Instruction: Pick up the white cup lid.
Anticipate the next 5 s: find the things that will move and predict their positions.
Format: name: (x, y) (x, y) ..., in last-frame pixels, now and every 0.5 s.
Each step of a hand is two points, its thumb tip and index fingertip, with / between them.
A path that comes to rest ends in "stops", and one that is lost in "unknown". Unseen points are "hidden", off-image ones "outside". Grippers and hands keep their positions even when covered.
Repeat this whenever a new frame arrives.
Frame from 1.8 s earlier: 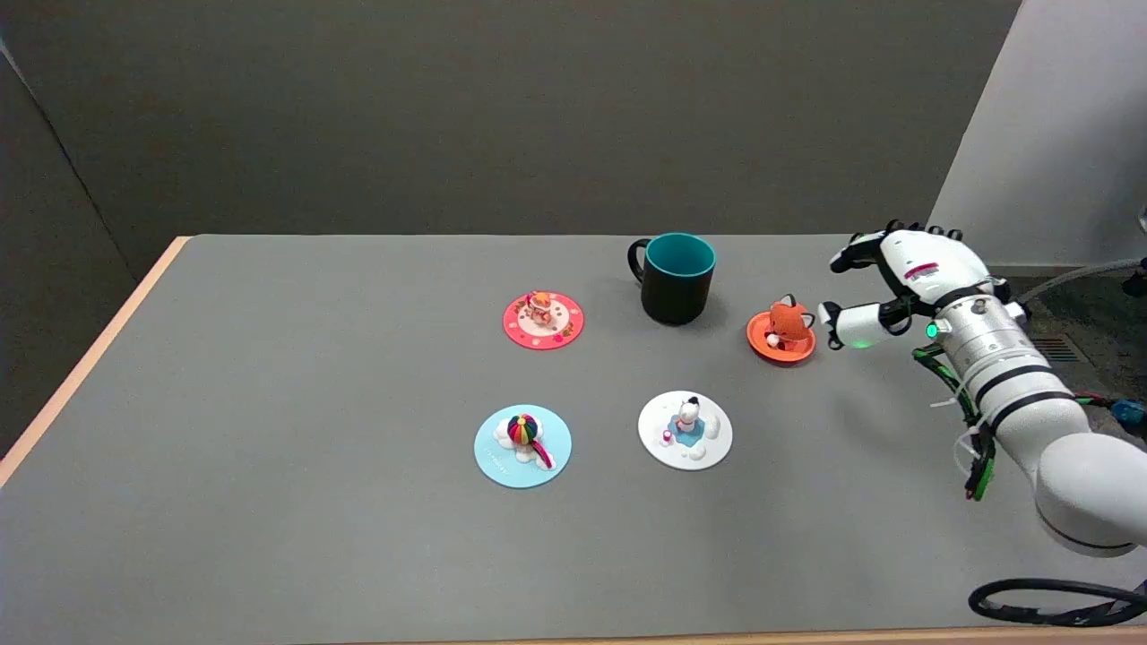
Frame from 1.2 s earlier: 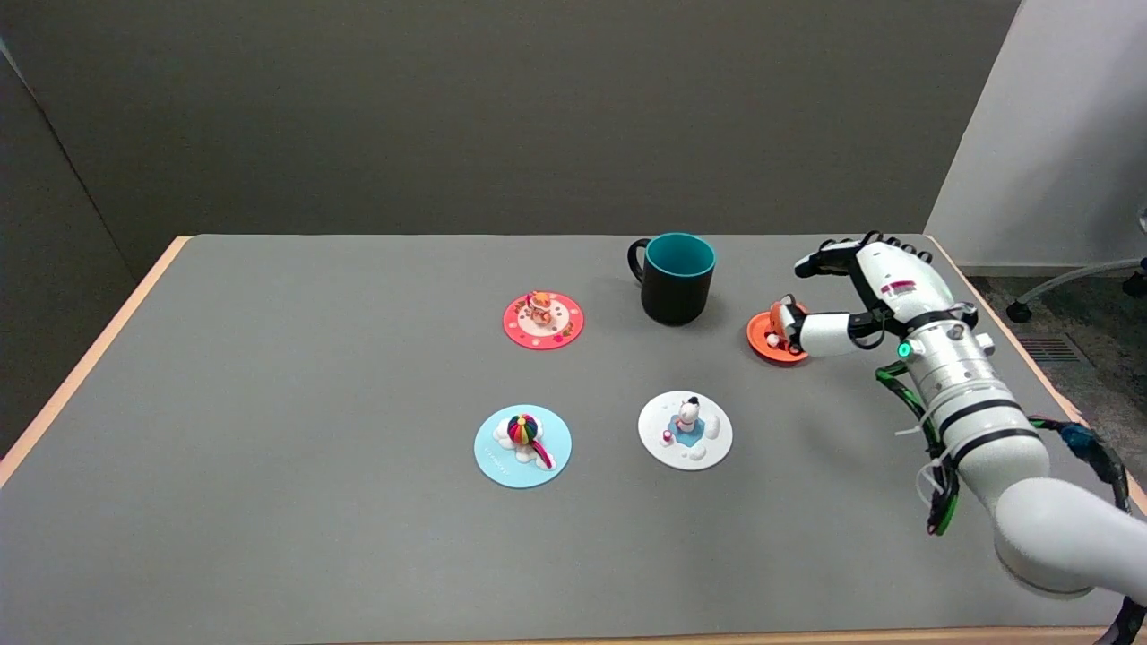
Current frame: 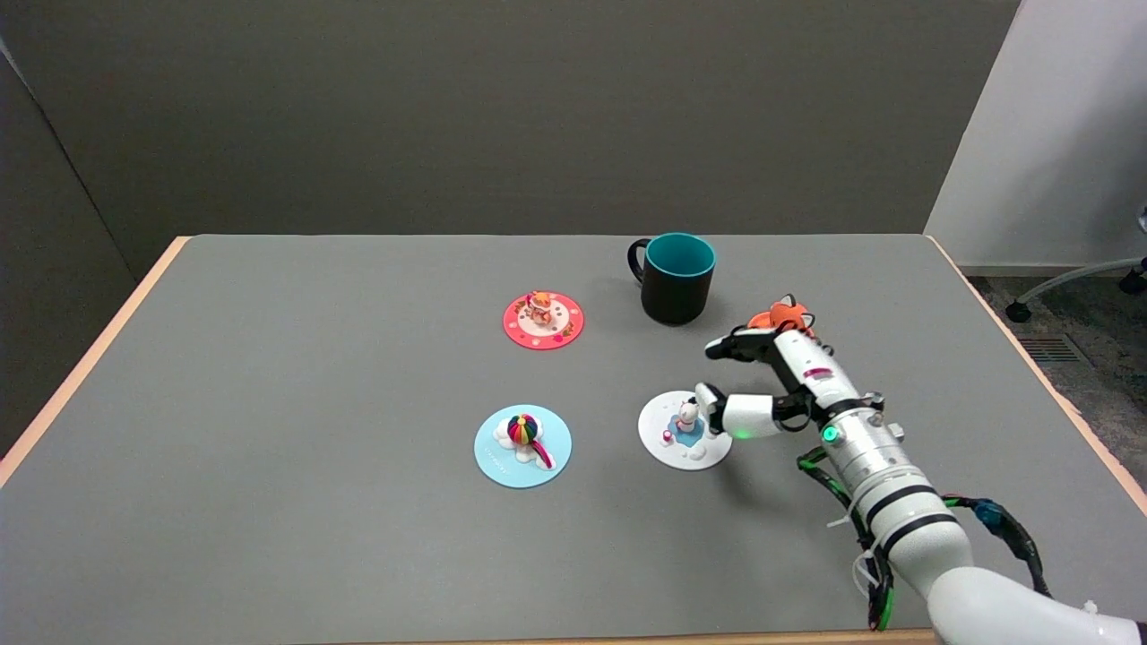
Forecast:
robot hand: (699, 389)/(706, 353) (676, 419)/(681, 382) (668, 426)/(674, 387) (670, 430)/(668, 387) (675, 421)/(671, 377) (677, 416)/(672, 372) (679, 414)/(675, 374) (683, 410)/(682, 380) stops

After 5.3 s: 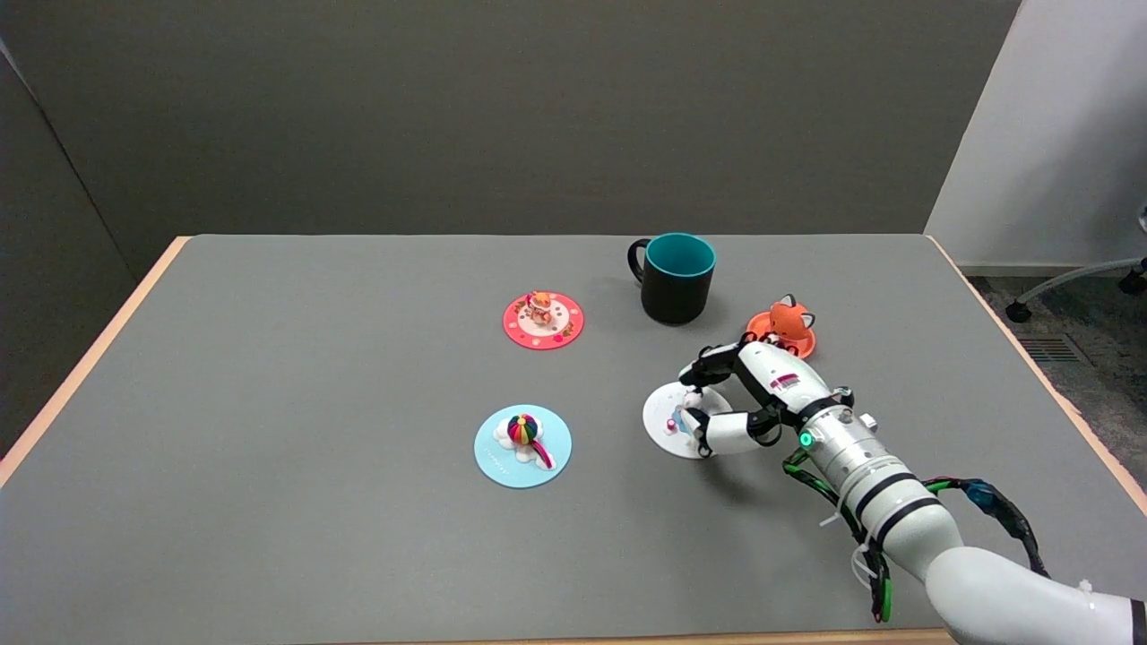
robot hand: (685, 412)/(681, 382) (687, 420)/(682, 389) (694, 414)/(696, 395) (701, 401)/(700, 379) (702, 390)/(690, 357) (684, 401)/(672, 365) (678, 409)/(669, 365) (692, 414)/(677, 373) (699, 414)/(685, 373) (695, 414)/(690, 391) (692, 419)/(687, 394)

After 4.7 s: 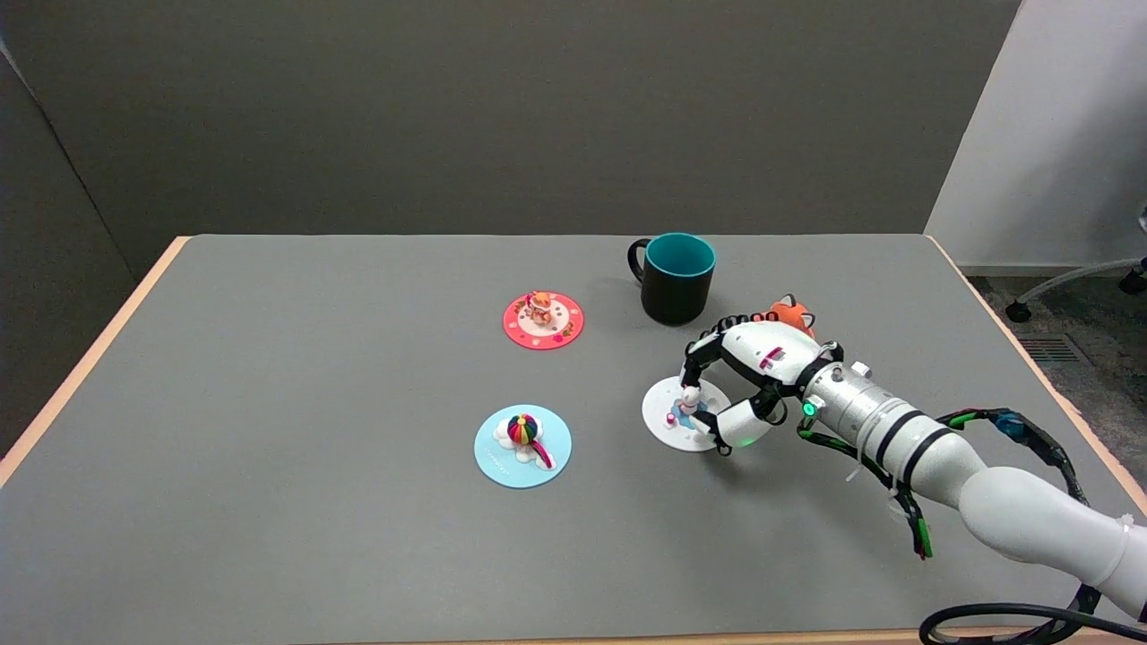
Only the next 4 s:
robot hand: (694, 414)/(688, 394) (692, 423)/(686, 394) (690, 410)/(690, 392) (686, 407)/(694, 392) (697, 410)/(686, 391) (694, 416)/(683, 392) (681, 417)/(685, 398) (681, 407)/(686, 387) (681, 392)/(686, 373)

